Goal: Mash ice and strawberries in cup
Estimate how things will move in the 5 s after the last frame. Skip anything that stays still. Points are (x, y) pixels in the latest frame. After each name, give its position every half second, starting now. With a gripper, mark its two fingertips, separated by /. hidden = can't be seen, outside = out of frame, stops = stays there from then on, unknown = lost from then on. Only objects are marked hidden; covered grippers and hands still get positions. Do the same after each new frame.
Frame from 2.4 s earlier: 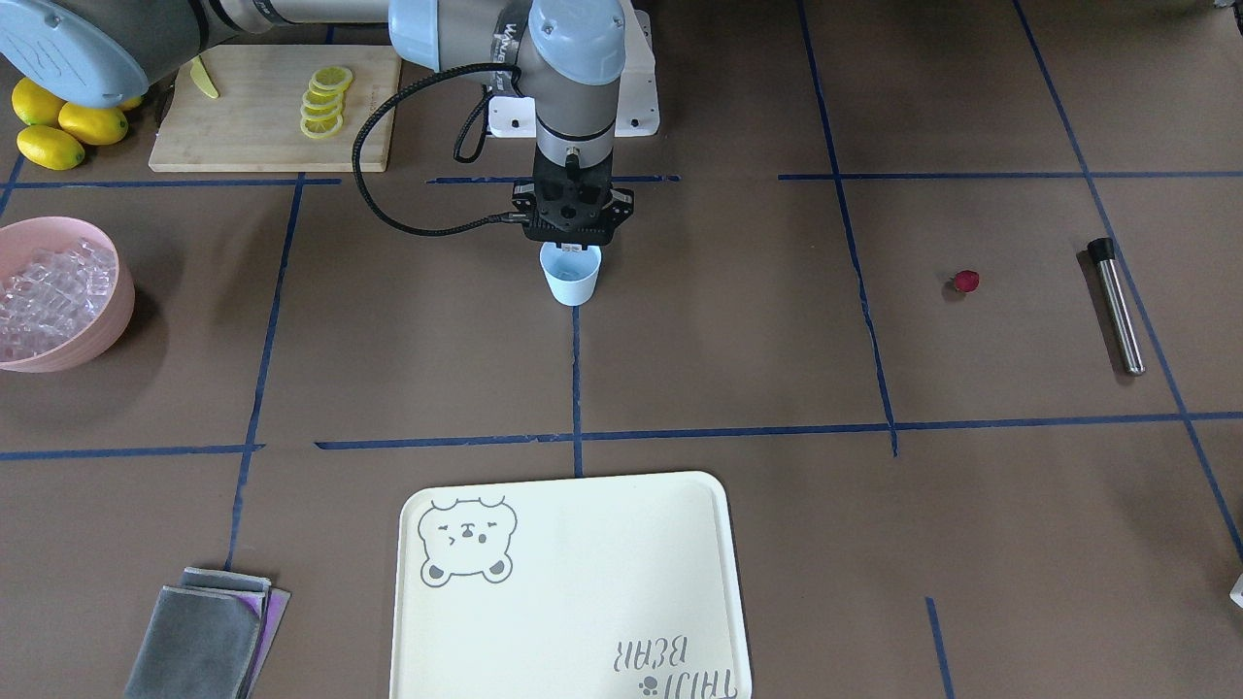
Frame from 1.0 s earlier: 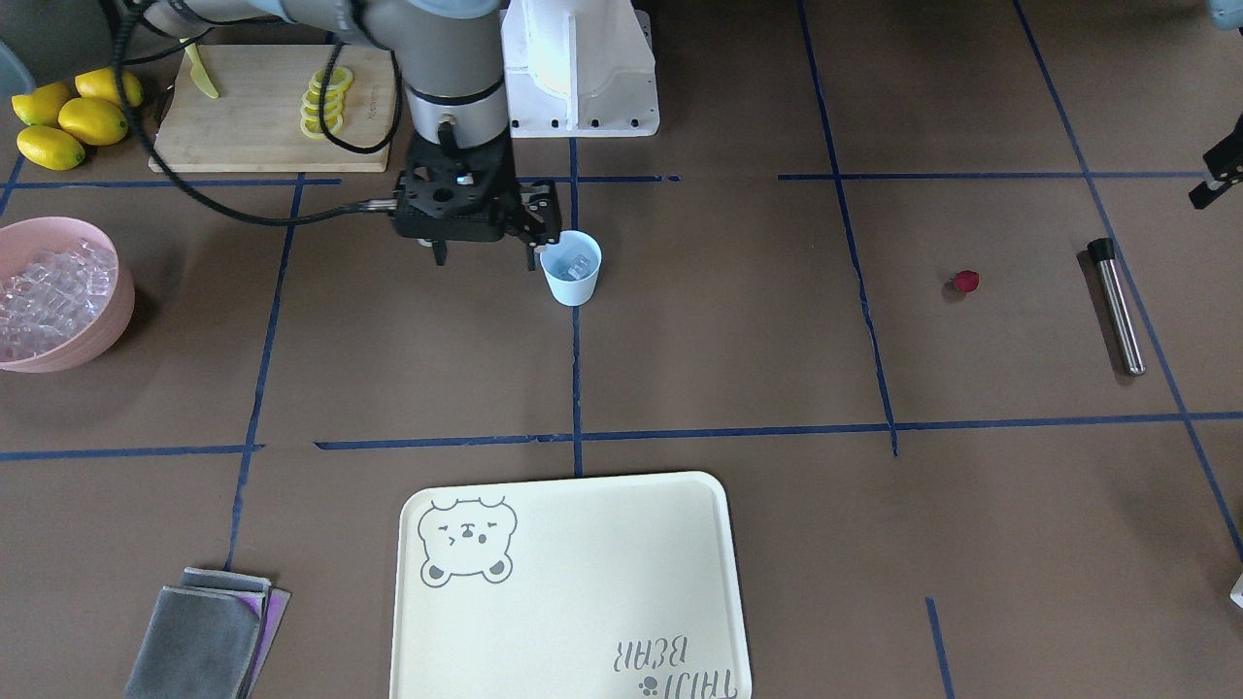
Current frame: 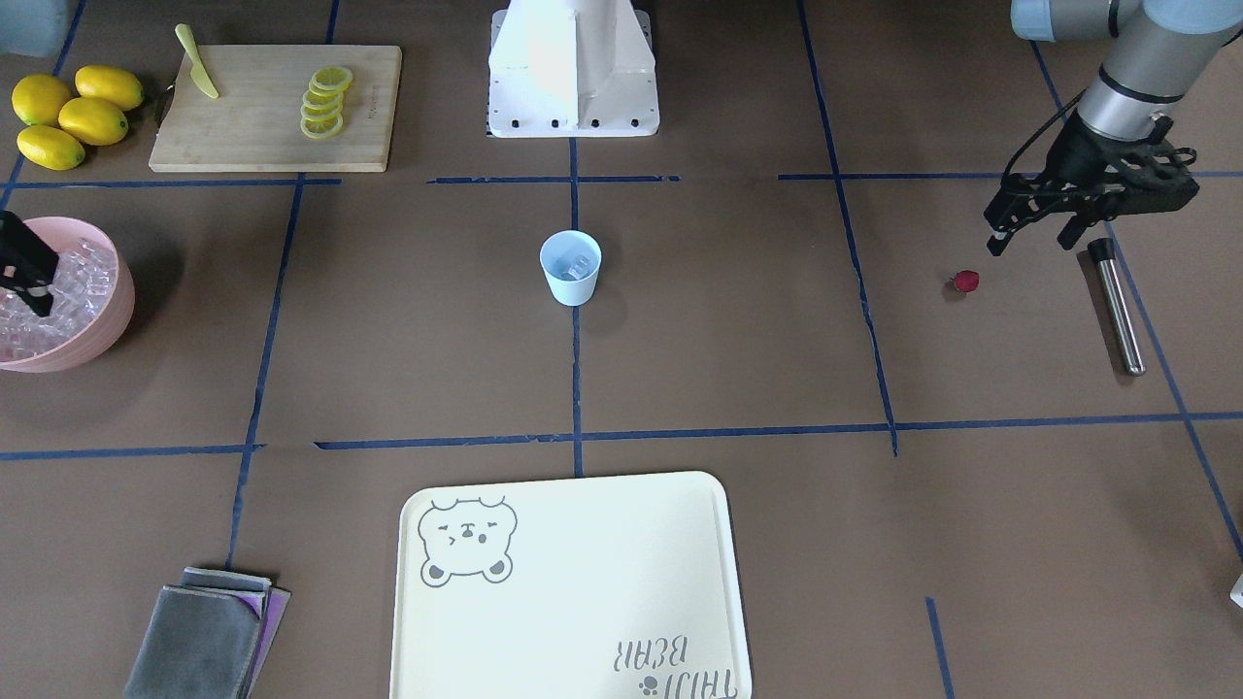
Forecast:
red strawberry: (963, 282) (963, 282) (963, 282) (964, 282) (965, 282) (962, 277) (942, 258) (922, 240) (837, 236) (730, 238) (640, 239)
robot's left gripper: (1062, 247)/(996, 252) (1005, 274)/(947, 279) (1000, 278)/(944, 285) (996, 280)/(943, 286) (990, 282)/(945, 287) (984, 283)/(947, 287) (968, 282)/(948, 283) (939, 246)/(919, 248) (836, 227)/(813, 230) (715, 237)/(691, 241) (645, 245)/(621, 250)
robot's right gripper: (51, 312)/outside outside outside outside outside outside outside outside outside outside outside

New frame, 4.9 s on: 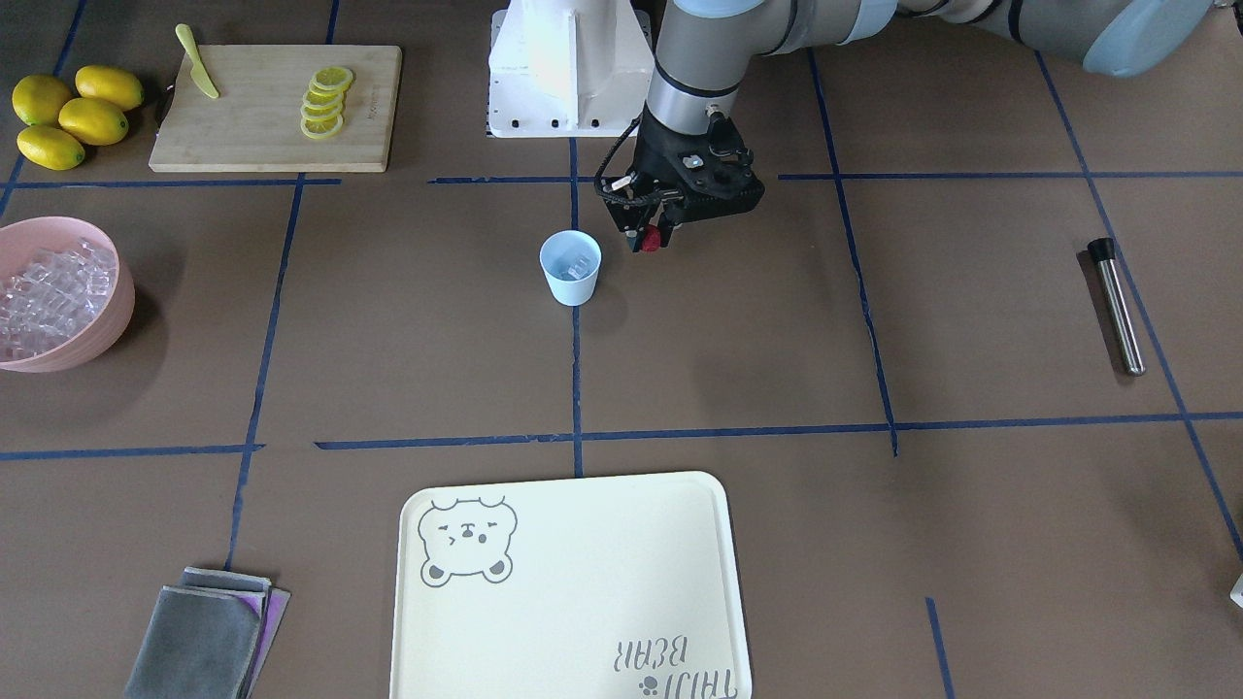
red strawberry: (649, 239) (610, 240) (573, 242) (566, 259) (561, 270) stops
robot's left gripper: (659, 242)/(635, 247) (604, 246)/(581, 250) (581, 240)/(558, 243) (591, 237)/(543, 243) (615, 240)/(546, 248) (709, 250)/(638, 256) (852, 263)/(777, 264) (1037, 280)/(957, 278) (1132, 285)/(1057, 281) (1158, 299)/(1091, 293) (1166, 311)/(1100, 307)

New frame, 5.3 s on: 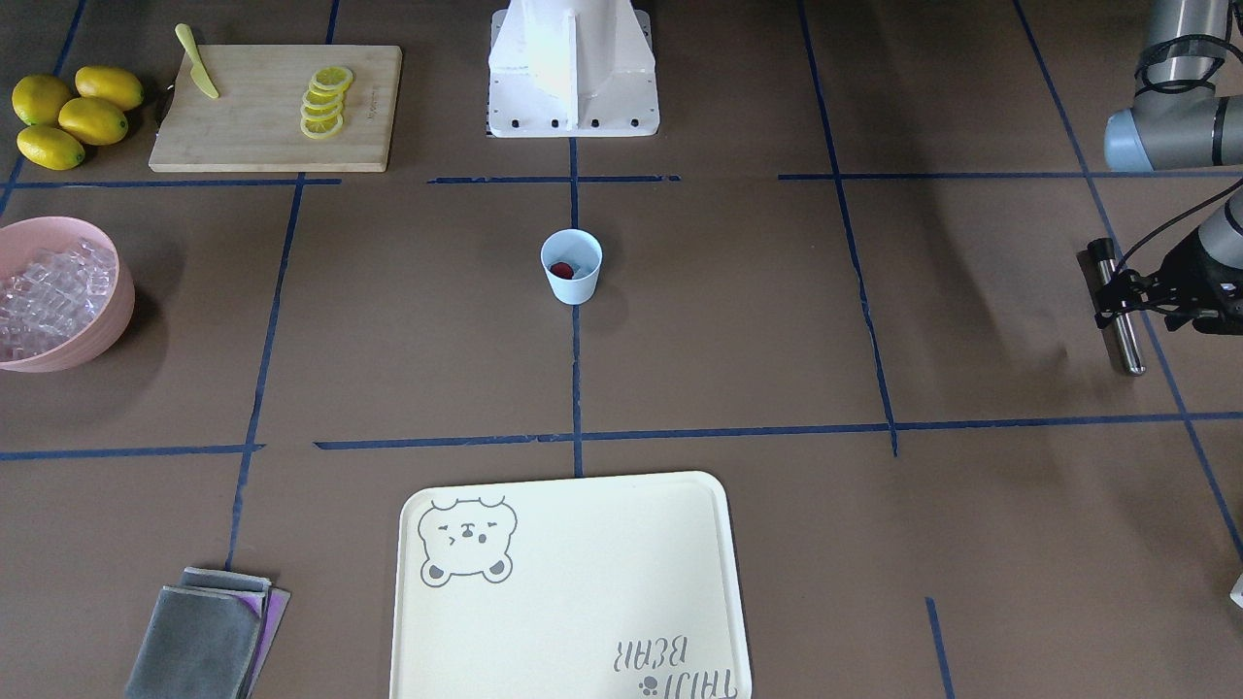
steel muddler with black tip: (1117, 305) (1117, 305) (1117, 305) (1117, 305) (1117, 305) (1115, 305) (1110, 304) (1099, 301) (1104, 292) (1104, 281) (1038, 248)
robot's left gripper: (1165, 325)/(1100, 322) (1165, 333)/(1102, 331) (1163, 335)/(1101, 333) (1161, 338)/(1099, 338) (1161, 338)/(1101, 338) (1149, 341)/(1107, 342) (1135, 343)/(1115, 343) (1119, 340)/(1100, 339) (1133, 337)/(1112, 332) (1141, 320)/(1114, 311) (1087, 277)/(1061, 261)

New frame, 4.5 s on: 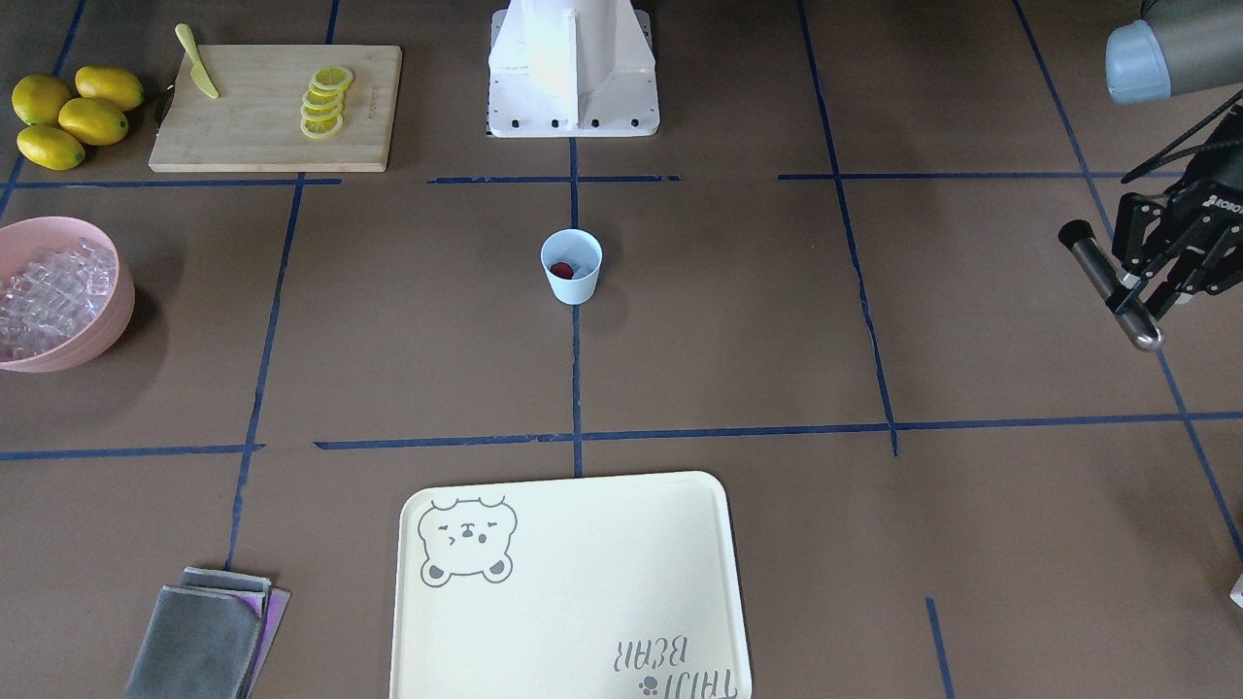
steel muddler with black tip: (1109, 284) (1043, 250) (919, 223) (789, 195) (667, 172) (629, 182) (591, 192) (574, 209) (574, 224) (574, 229) (573, 236)
robot's left gripper: (1143, 324)/(1117, 315) (1095, 279)/(1069, 264) (927, 237)/(903, 215) (838, 193)/(813, 171) (677, 154)/(653, 137) (624, 145)/(601, 130) (582, 176)/(559, 161) (588, 209)/(566, 194) (580, 212)/(558, 197) (583, 222)/(561, 208) (580, 230)/(559, 217)

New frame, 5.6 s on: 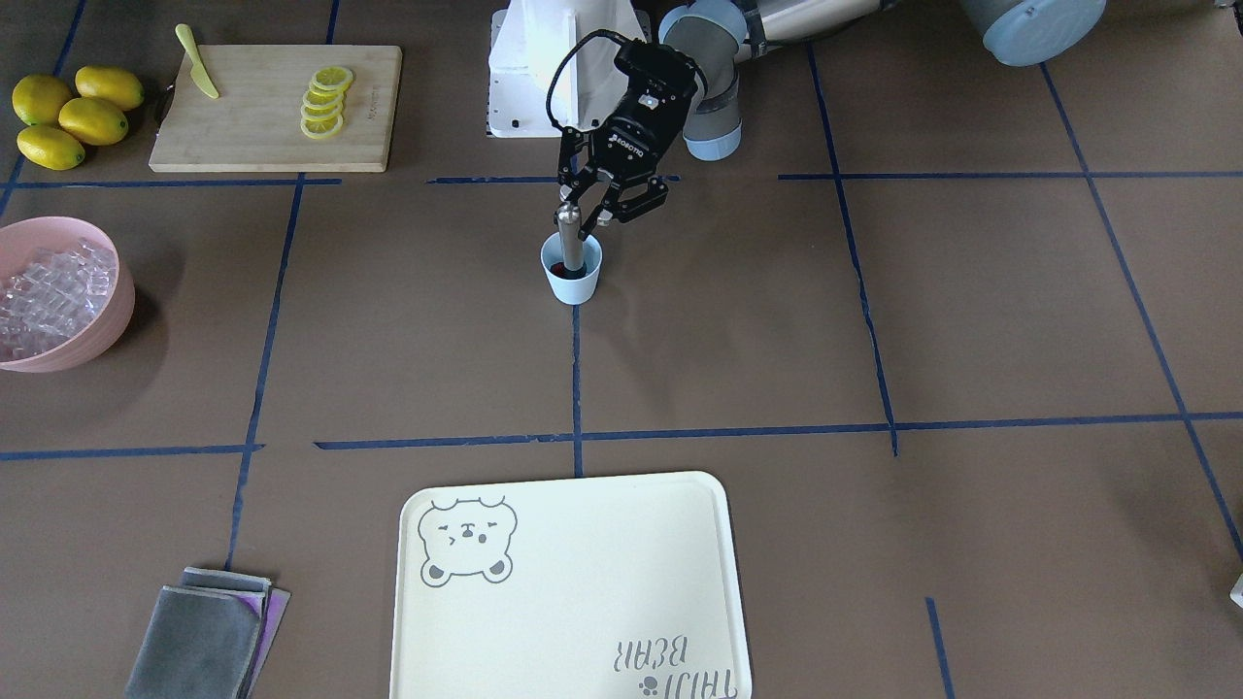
steel muddler with black tip: (571, 243) (584, 206) (597, 170) (660, 180) (773, 238) (870, 266) (963, 288) (1039, 302) (1075, 301) (1111, 299) (1116, 299)
robot's left gripper: (577, 235)/(556, 222) (576, 221)/(555, 208) (601, 153)/(578, 137) (676, 172)/(652, 151) (858, 276)/(835, 257) (1008, 331)/(987, 321) (1051, 341)/(1033, 337) (1081, 343)/(1064, 342) (1128, 337)/(1110, 335) (1139, 335)/(1120, 335) (1147, 339)/(1128, 340)

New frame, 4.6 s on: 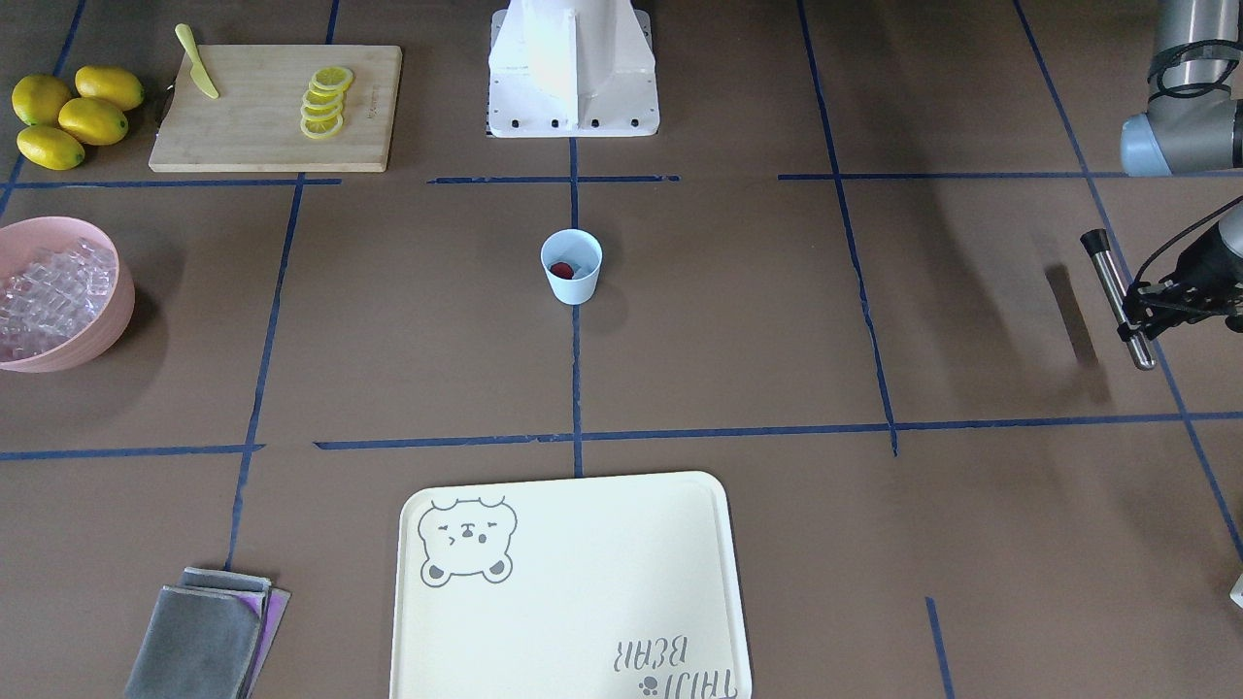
robot's left gripper: (1141, 336)/(1123, 336) (1147, 339)/(1128, 340) (1138, 338)/(1120, 338) (1123, 331)/(1104, 331) (1138, 322)/(1103, 320) (1155, 322)/(1094, 317) (1165, 316)/(1103, 308) outside/(1212, 289) outside outside outside

